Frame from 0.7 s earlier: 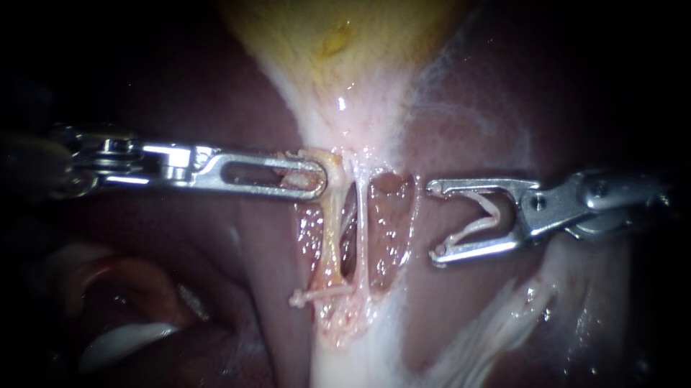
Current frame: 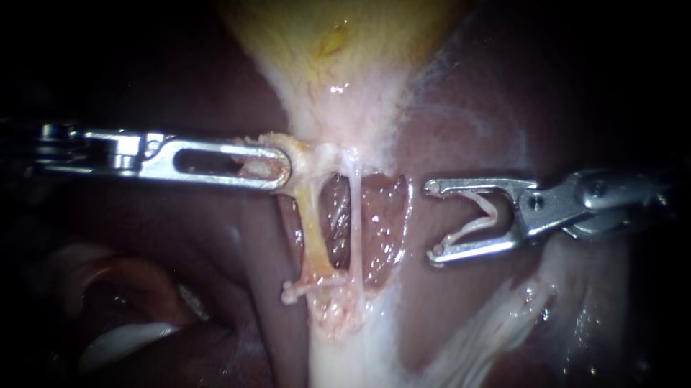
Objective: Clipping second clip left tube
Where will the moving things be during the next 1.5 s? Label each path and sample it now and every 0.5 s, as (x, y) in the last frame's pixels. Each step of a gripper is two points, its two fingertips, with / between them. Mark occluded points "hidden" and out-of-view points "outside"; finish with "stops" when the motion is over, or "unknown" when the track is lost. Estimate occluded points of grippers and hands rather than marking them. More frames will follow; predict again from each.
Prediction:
white surgical clip: (464, 222) (421, 234) (371, 254) (335, 272)
right gripper: (425, 186)/(430, 258) (387, 203)/(387, 272) (343, 224)/(334, 290) (303, 246)/(298, 307)

